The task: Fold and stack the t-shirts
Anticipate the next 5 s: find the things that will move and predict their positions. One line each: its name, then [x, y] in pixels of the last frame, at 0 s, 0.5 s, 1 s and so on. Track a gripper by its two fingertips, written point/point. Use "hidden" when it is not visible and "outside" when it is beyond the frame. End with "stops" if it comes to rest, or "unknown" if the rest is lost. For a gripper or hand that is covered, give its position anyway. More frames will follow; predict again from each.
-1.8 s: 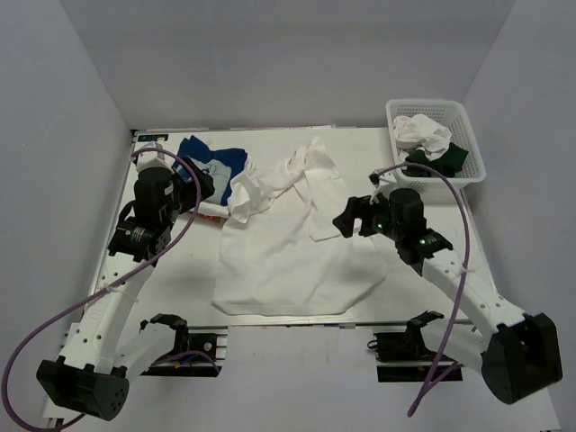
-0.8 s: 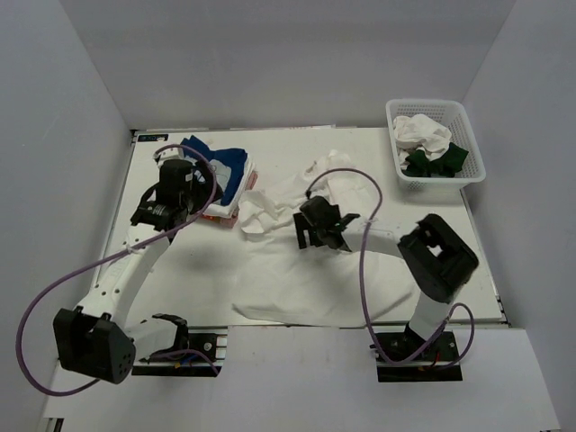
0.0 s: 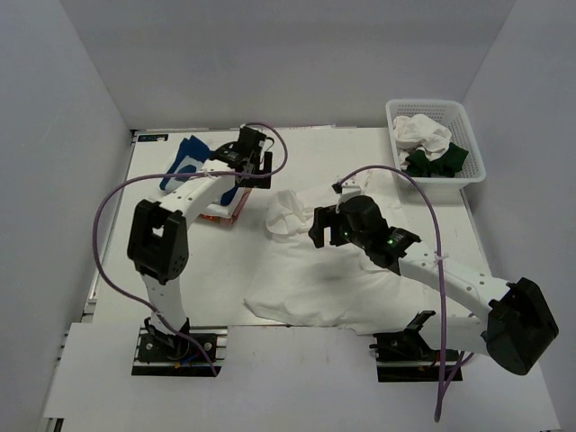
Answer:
stack of folded t-shirts with blue top shirt: [209, 180] [208, 180] [204, 179] [185, 168] [165, 154] [164, 149] [164, 149] [164, 149] [162, 144] [160, 138] [157, 138]
robot's left gripper: [231, 182]/[261, 184] [220, 181]/[248, 187] [217, 187]/[243, 192] [191, 174]/[217, 174] [180, 150]/[205, 154] [182, 141]/[208, 146] [149, 142]/[177, 129] [157, 199]/[179, 182] [150, 190]/[171, 175] [139, 181]/[160, 167] [159, 193]/[179, 174]
robot's right gripper: [310, 232]/[335, 224] [312, 237]/[338, 229] [317, 235]/[343, 228] [322, 234]/[349, 229] [325, 235]/[352, 231] [320, 231]/[346, 227] [313, 230]/[337, 225] [308, 233]/[332, 226] [310, 224]/[335, 217] [314, 225]/[340, 218] [322, 215]/[348, 213]

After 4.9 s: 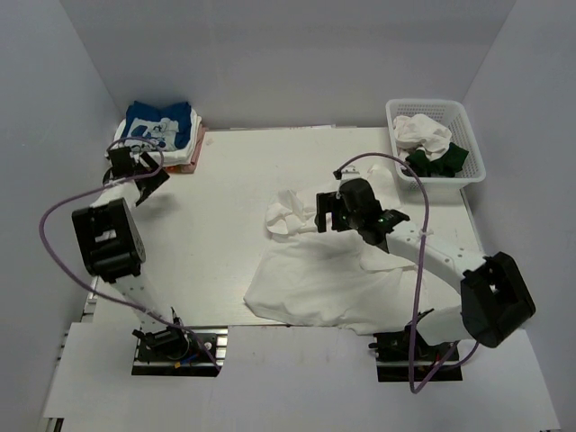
white t-shirt with red Coca-Cola print: [340, 262] [340, 262] [340, 260] [341, 241] [335, 201] [325, 185] [336, 203] [329, 200] [326, 198] stops
robot's left gripper: [148, 195]/[168, 177] [241, 178]/[267, 174] [281, 197]/[291, 197] [275, 171]/[275, 171] [196, 114]/[196, 114] [161, 120]/[161, 120] [203, 228]/[228, 219] [189, 224]/[213, 210] [210, 219]/[230, 208] [231, 208]/[232, 207] [226, 204]/[226, 204]
robot's right gripper: [317, 219]/[343, 214] [344, 222]/[371, 226] [355, 236]/[382, 241] [377, 213]/[377, 213] [417, 157]/[417, 157] [426, 114]/[426, 114] [327, 160]/[341, 156] [330, 176]/[356, 170] [336, 233]/[363, 228] [337, 257]/[364, 250] [341, 268]/[342, 268]

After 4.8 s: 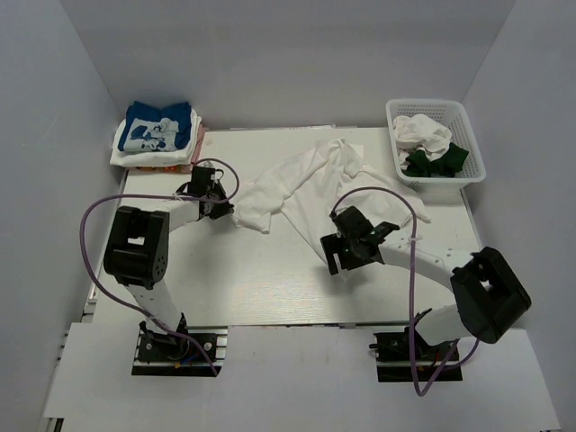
white t-shirt with red Coca-Cola print: [326, 198] [320, 198] [290, 192] [260, 218] [259, 229] [274, 239] [286, 248] [286, 248] [285, 245] [281, 238] [279, 234]
robot's left gripper: [232, 210]/[232, 210] [219, 188]/[219, 188] [155, 100]/[155, 100] [29, 117]/[29, 117] [54, 56]/[54, 56] [211, 151]/[229, 142] [215, 157]/[240, 148] [228, 168]/[252, 160] [236, 175]/[257, 164] [252, 127]/[269, 115] [241, 118]/[262, 107]
robot's right gripper: [331, 270]/[354, 263] [355, 252]/[355, 252] [402, 148]/[402, 148] [467, 166]/[467, 166] [431, 127]/[431, 127] [358, 156]/[371, 153] [340, 175]/[367, 169] [330, 213]/[354, 210] [326, 219]/[349, 216] [323, 215]/[346, 212] [329, 213]/[353, 211]

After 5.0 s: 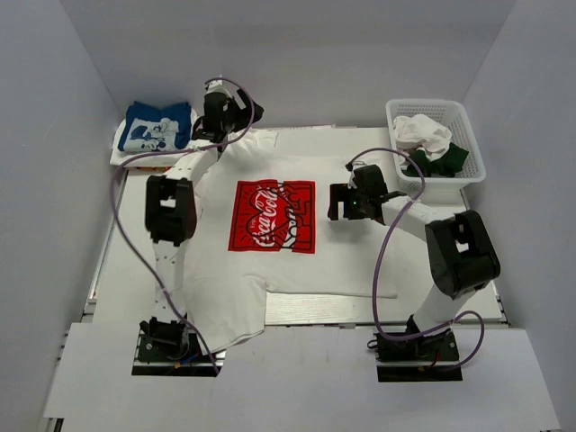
white t-shirt with red Coca-Cola print: [279, 234] [279, 234] [279, 233] [284, 209] [286, 202] [286, 202] [286, 202] [286, 202] [287, 200] [290, 195] [293, 188]
robot's left gripper: [241, 118]/[262, 107] [215, 179]/[241, 172] [210, 192]/[236, 184] [216, 176]/[240, 167] [217, 178]/[242, 169] [213, 280]/[238, 266] [227, 311]/[243, 300] [235, 305]/[235, 305] [239, 288]/[239, 288] [243, 258]/[243, 258] [245, 206]/[245, 206]
robot's right gripper: [329, 213]/[353, 211] [343, 214]/[369, 214] [341, 217]/[366, 217] [340, 184]/[364, 186] [343, 179]/[369, 178] [353, 204]/[378, 208] [356, 203]/[382, 209] [375, 226]/[401, 238] [380, 246]/[404, 257] [388, 244]/[389, 244] [387, 217]/[387, 217]

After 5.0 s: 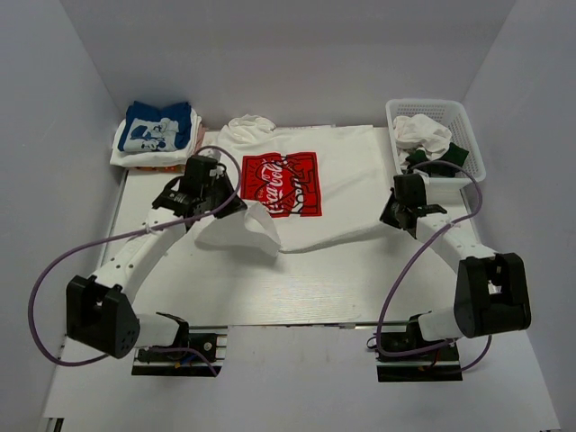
white t-shirt with red Coca-Cola print: [292, 188] [293, 177] [293, 175] [293, 175] [292, 189] [290, 220] [290, 236] stops
robot's left gripper: [245, 206]/[245, 206] [236, 147]/[236, 147] [218, 140]/[244, 133] [220, 186]/[245, 178] [215, 215]/[240, 205] [207, 271]/[232, 255] [208, 165]/[236, 155] [230, 138]/[254, 147] [236, 151]/[256, 161] [232, 161]/[244, 166] [241, 155]/[241, 155]
robot's right gripper: [387, 217]/[387, 217] [385, 183]/[385, 183] [366, 166]/[391, 173] [348, 182]/[373, 185] [344, 204]/[369, 210] [354, 259]/[380, 265] [350, 193]/[377, 200] [349, 182]/[376, 187] [352, 183]/[378, 188] [350, 182]/[376, 187] [348, 166]/[373, 173]

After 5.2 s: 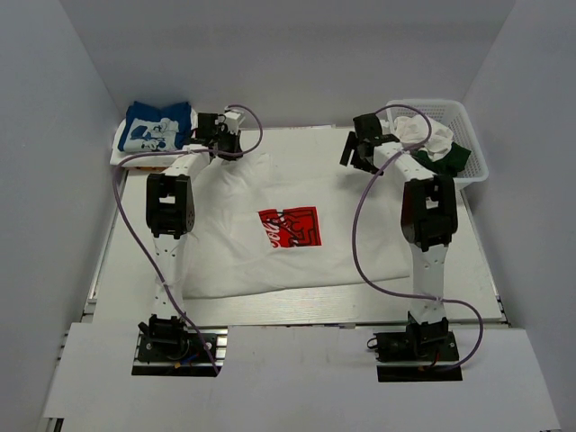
white t-shirt with red Coca-Cola print: [289, 231] [289, 231] [288, 232] [290, 239] [297, 249] [292, 253] [292, 253] [294, 241] [299, 218] [295, 219] [293, 221]
robot's left gripper: [242, 153]/[242, 153] [245, 155]/[245, 155] [244, 157]/[244, 157] [239, 185]/[239, 185] [238, 233]/[238, 233] [232, 256]/[249, 262] [232, 243]/[251, 239] [226, 247]/[248, 234] [258, 158]/[276, 147] [297, 145]/[310, 136] [302, 146]/[315, 138]
robot's right gripper: [348, 164]/[373, 171] [352, 169]/[375, 176] [364, 176]/[364, 176] [372, 184]/[372, 184] [378, 197]/[378, 197] [373, 218]/[398, 225] [357, 201]/[384, 206] [356, 228]/[381, 236] [337, 249]/[362, 251] [297, 331]/[310, 309] [306, 330]/[319, 305]

